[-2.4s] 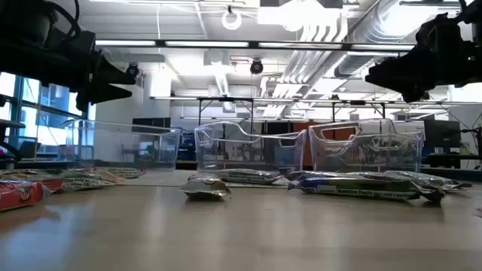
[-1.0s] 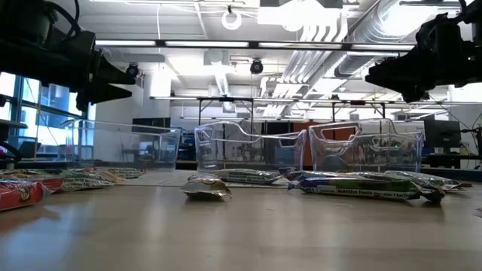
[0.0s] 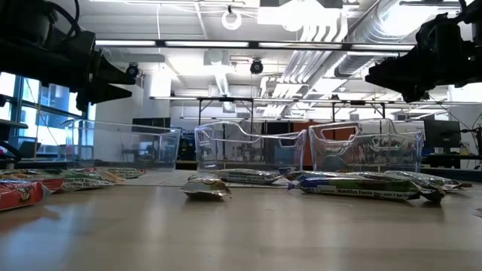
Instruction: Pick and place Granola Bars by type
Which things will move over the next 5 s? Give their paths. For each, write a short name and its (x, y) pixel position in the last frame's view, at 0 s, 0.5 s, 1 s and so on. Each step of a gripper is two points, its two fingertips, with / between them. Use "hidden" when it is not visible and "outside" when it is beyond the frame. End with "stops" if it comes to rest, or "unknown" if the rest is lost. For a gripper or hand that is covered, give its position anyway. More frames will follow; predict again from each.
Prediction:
robot's left gripper: (132, 93)/(135, 82) (132, 93)/(135, 82) (132, 93)/(135, 82) (132, 93)/(135, 82) (132, 93)/(135, 82) (132, 89)/(136, 77) (114, 90)/(124, 82) (127, 98)/(134, 87) (132, 57)/(123, 38) (135, 64)/(128, 44) (137, 69)/(136, 50)
robot's right gripper: (369, 73)/(367, 78) (369, 73)/(367, 78) (369, 73)/(367, 78) (369, 73)/(367, 78) (369, 73)/(367, 78) (369, 73)/(367, 78) (369, 73)/(367, 78) (369, 74)/(367, 79) (368, 63)/(367, 67) (368, 53)/(368, 58) (369, 51)/(369, 57)

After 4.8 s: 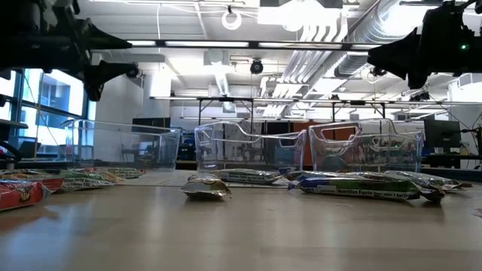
green and red granola bar: (108, 173) (108, 173) (108, 173) (108, 173) (108, 173) (108, 173) (108, 173) (106, 171) (115, 135) (134, 72) (126, 94)
robot's left gripper: (137, 66)/(133, 47) (136, 44)/(132, 24) (156, 64)/(160, 49) (141, 80)/(143, 64) (107, 123)/(117, 117) (101, 162)/(115, 164) (101, 171)/(115, 174) (102, 177)/(112, 180) (121, 144)/(125, 145) (147, 71)/(150, 74) (123, 103)/(126, 107)
robot's right gripper: (368, 53)/(369, 59) (375, 25)/(374, 33) (321, 36)/(321, 43) (286, 56)/(288, 61) (285, 54)/(287, 59) (285, 55)/(287, 59) (285, 56)/(288, 60) (286, 56)/(288, 61) (285, 56)/(288, 60) (286, 56)/(288, 60) (283, 67)/(285, 71)

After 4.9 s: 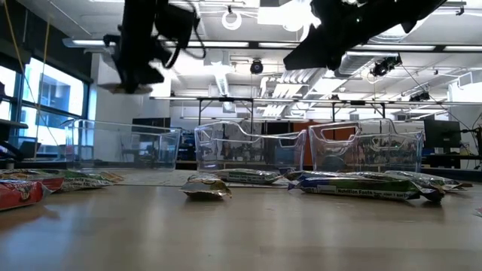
green and red granola bar: (126, 88) (128, 116) (130, 144) (132, 151) (136, 162) stops
robot's left gripper: (126, 90)/(130, 95) (123, 145)/(125, 148) (130, 150)/(131, 153) (132, 150)/(135, 153) (130, 138)/(133, 144) (135, 87)/(141, 81) (82, 60)/(90, 55) outside outside outside outside

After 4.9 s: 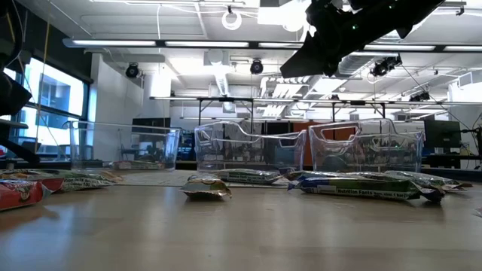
teal and red granola bar: hidden hidden hidden hidden (122, 108) (135, 107) (132, 132) (131, 148) (136, 159) stops
robot's left gripper: outside outside outside outside (149, 100)/(153, 100) (141, 108)/(144, 109) (137, 134)/(139, 135) (137, 149)/(140, 150) (137, 145)/(143, 147) (168, 75)/(174, 73) (161, 61)/(168, 60)
robot's right gripper: (281, 71)/(283, 75) (280, 71)/(283, 75) (280, 71)/(282, 74) (277, 64)/(280, 68) (277, 63)/(279, 67) (277, 62)/(278, 66) (277, 63)/(279, 68) (278, 65)/(280, 70) (278, 65)/(279, 69) (261, 72)/(259, 76) (264, 136)/(265, 138)

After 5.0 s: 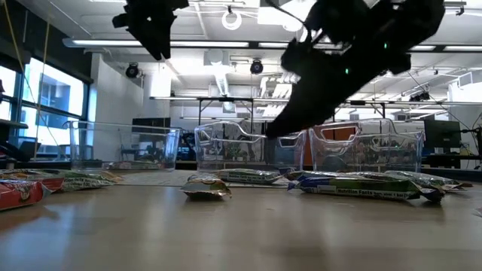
green and white granola bar: (246, 176) (246, 176) (246, 176) (246, 176) (245, 175) (241, 168) (240, 157) (255, 127) (256, 130) (254, 144) (254, 153)
robot's right gripper: (264, 136)/(265, 138) (254, 155)/(256, 152) (244, 141)/(246, 139) (249, 150)/(250, 147) (248, 168)/(250, 163) (248, 184)/(252, 181) (232, 130)/(233, 130) (257, 99)/(260, 99) (256, 138)/(259, 137) (256, 150)/(260, 148) (266, 87)/(266, 89)

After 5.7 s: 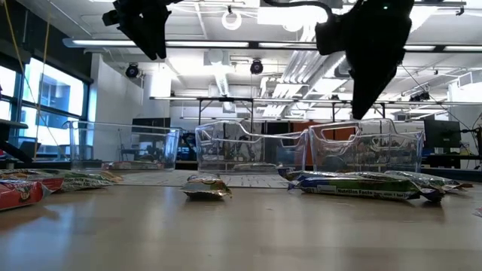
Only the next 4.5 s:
dark blue granola bar: (322, 178) (322, 178) (322, 178) (322, 178) (322, 178) (316, 178) (309, 178) (304, 178) stops
robot's right gripper: (356, 116)/(357, 118) (366, 140)/(366, 138) (371, 163)/(374, 159) (372, 174)/(377, 170) (367, 175)/(372, 171) (345, 175)/(349, 173) (341, 173)/(343, 172) (336, 160)/(336, 160) (320, 120)/(320, 121) (348, 145)/(344, 148)

